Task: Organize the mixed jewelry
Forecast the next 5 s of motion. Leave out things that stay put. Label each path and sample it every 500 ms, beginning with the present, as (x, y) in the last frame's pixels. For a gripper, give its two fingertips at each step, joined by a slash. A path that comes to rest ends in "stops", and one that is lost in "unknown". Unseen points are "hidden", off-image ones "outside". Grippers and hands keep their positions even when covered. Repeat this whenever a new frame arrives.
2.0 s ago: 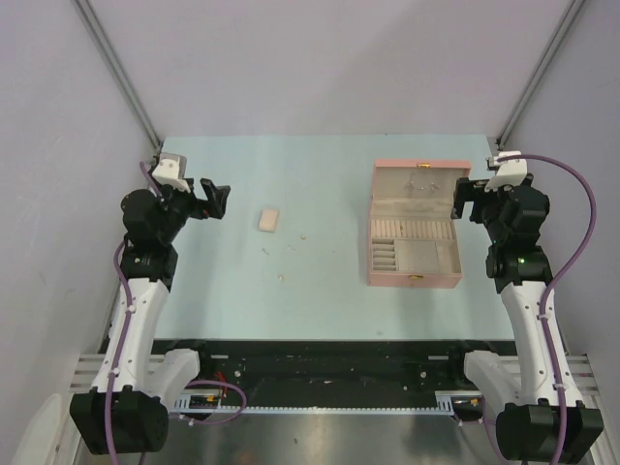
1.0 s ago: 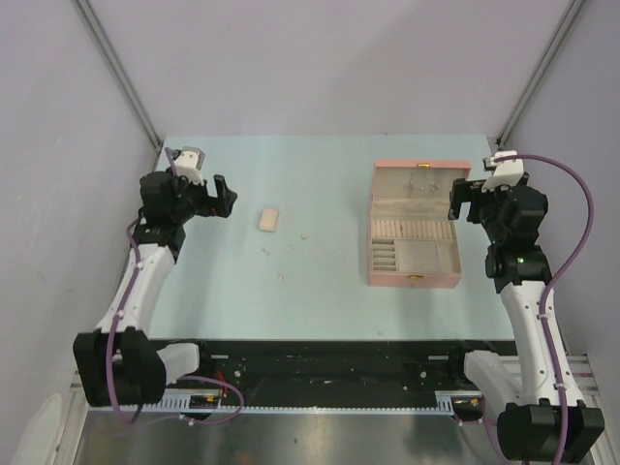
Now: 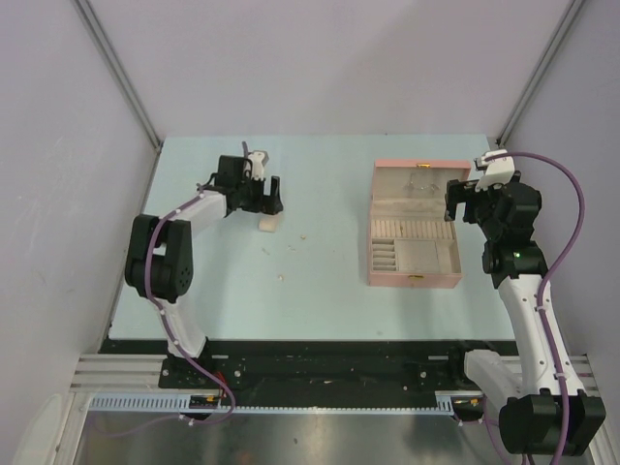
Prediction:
beige cushion pillow: (268, 220) (268, 220) (268, 220) (295, 225) (328, 251) (333, 266) stops
robot's left gripper: (257, 204)/(282, 208) (259, 213)/(284, 218) (266, 223)/(279, 226) (287, 225)/(298, 230) (326, 255)/(336, 261) (329, 267)/(340, 273) (328, 269)/(339, 276) (323, 258)/(344, 272) (299, 228)/(323, 240) (250, 200)/(277, 204) (244, 202)/(271, 205)
robot's right gripper: (447, 194)/(486, 188) (447, 195)/(485, 188) (447, 196)/(485, 189) (444, 197)/(481, 189) (436, 203)/(471, 193) (429, 208)/(463, 196) (404, 220)/(434, 200) (392, 235)/(418, 211) (367, 248)/(387, 220) (335, 263)/(351, 236) (325, 272)/(341, 248)

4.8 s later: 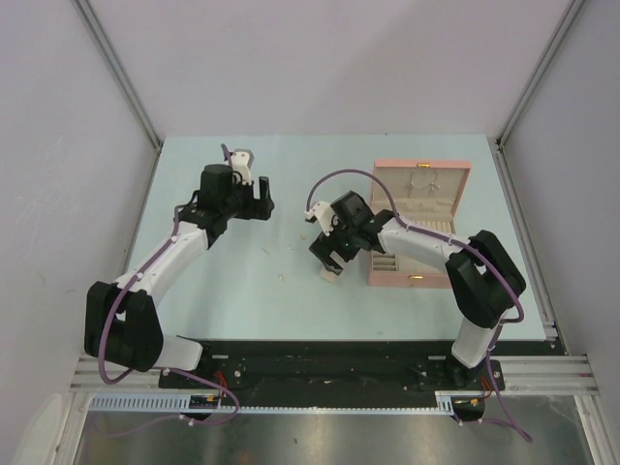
beige cushion pillow: (332, 268) (332, 268) (332, 268) (342, 265) (385, 259) (429, 252) (457, 250) (456, 253) (455, 256) stops
robot's left gripper: (244, 201)/(272, 204) (242, 203)/(269, 205) (241, 204)/(268, 206) (243, 205)/(269, 207) (251, 206)/(276, 210) (253, 208)/(277, 213) stops
robot's right gripper: (327, 268)/(344, 244) (322, 280)/(337, 256) (326, 283)/(340, 261) (333, 274)/(342, 253) (383, 238)/(392, 213) (441, 244)/(450, 220) (450, 260)/(454, 236) (454, 260)/(454, 236) (453, 266)/(449, 242) stops

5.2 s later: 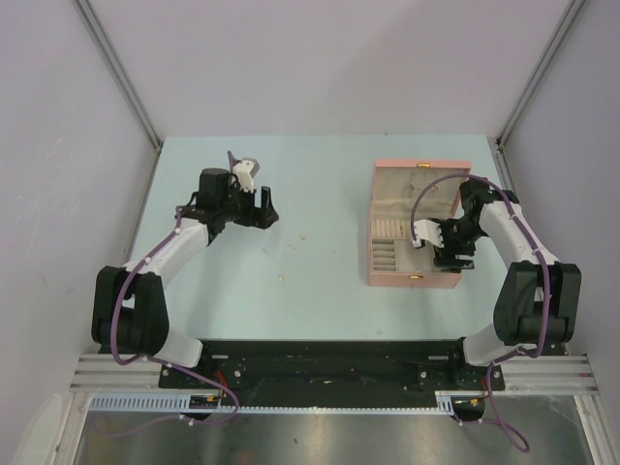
robot's left gripper: (253, 211)/(276, 216) (253, 210)/(276, 216) (252, 209)/(276, 215) (252, 211)/(274, 220) (271, 220)/(290, 232) (296, 220)/(307, 230) (298, 224)/(306, 230) (298, 230)/(305, 235) (301, 232)/(304, 235) stops
robot's right gripper: (451, 269)/(446, 243) (450, 266)/(446, 233) (427, 230)/(445, 201) (399, 225)/(420, 207) (367, 239)/(385, 219) (376, 234)/(396, 215) stops

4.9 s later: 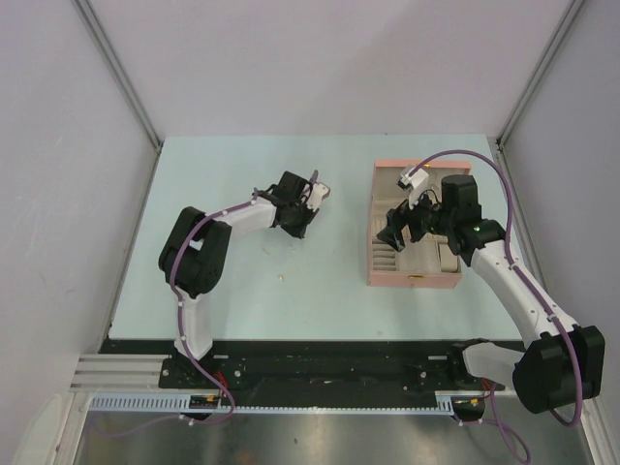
tiny metal earring: hidden hidden (326, 211) (338, 189) (341, 194) (344, 199) (344, 199) hidden hidden hidden hidden
robot's left gripper: (304, 234)/(304, 234) (312, 233)/(312, 233) (327, 205)/(327, 205) (336, 183)/(336, 183) (341, 190)/(341, 190) (343, 196)/(343, 196) (344, 197)/(344, 197) (346, 198)/(346, 198) (345, 198)/(345, 198) (345, 200)/(345, 198) (331, 190)/(332, 183)
robot's right gripper: (378, 235)/(398, 215) (375, 237)/(395, 215) (364, 224)/(380, 199) (351, 209)/(367, 179) (340, 208)/(355, 179) (339, 205)/(352, 180) (340, 203)/(350, 184) (341, 201)/(347, 188) (344, 198)/(344, 197) (345, 198)/(345, 198) (350, 206)/(350, 206)

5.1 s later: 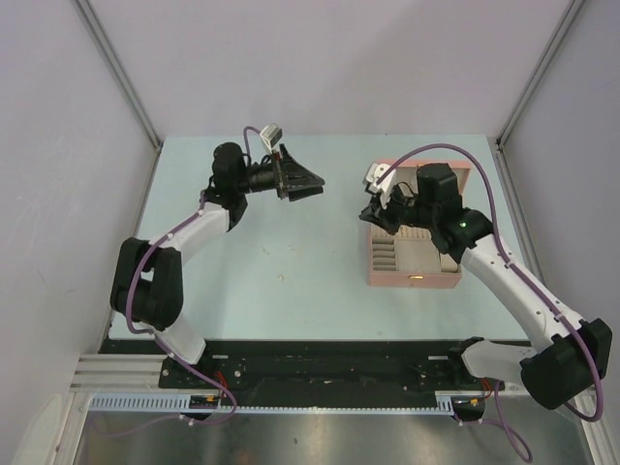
robot's left gripper: (322, 188)/(324, 181) (303, 188)/(311, 185) (286, 199)/(298, 198) (282, 199)/(295, 202) (278, 196)/(291, 201) stops
robot's right gripper: (362, 213)/(362, 213) (407, 228)/(407, 228) (428, 245)/(428, 245) (433, 248)/(433, 248) stops

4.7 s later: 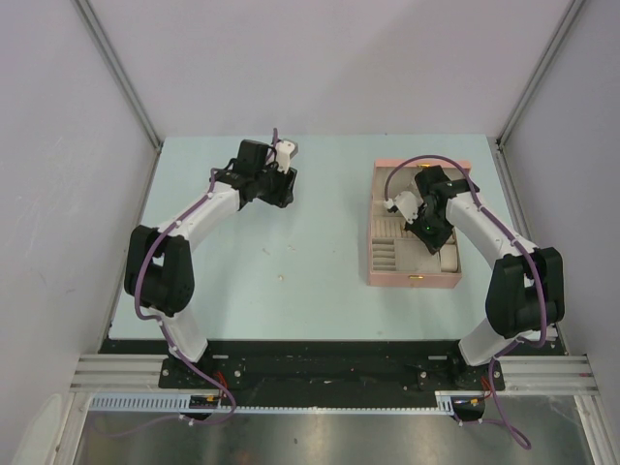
robot's left gripper: (279, 193)/(292, 199) (279, 193)/(292, 199) (279, 193)/(292, 199) (279, 193)/(291, 199) (279, 193)/(291, 199) (278, 193)/(291, 199) (278, 193)/(290, 199) (272, 202)/(284, 209) (271, 237)/(281, 247) (273, 269)/(279, 280) (276, 269)/(281, 277)
robot's right gripper: (434, 250)/(434, 250) (434, 252)/(434, 252) (433, 251)/(433, 251) (433, 251)/(433, 251) (433, 252)/(433, 252) (430, 252)/(430, 252) (428, 254)/(433, 246) (417, 239)/(423, 232) (386, 237)/(392, 229) (383, 243)/(389, 235) (383, 246)/(389, 238)

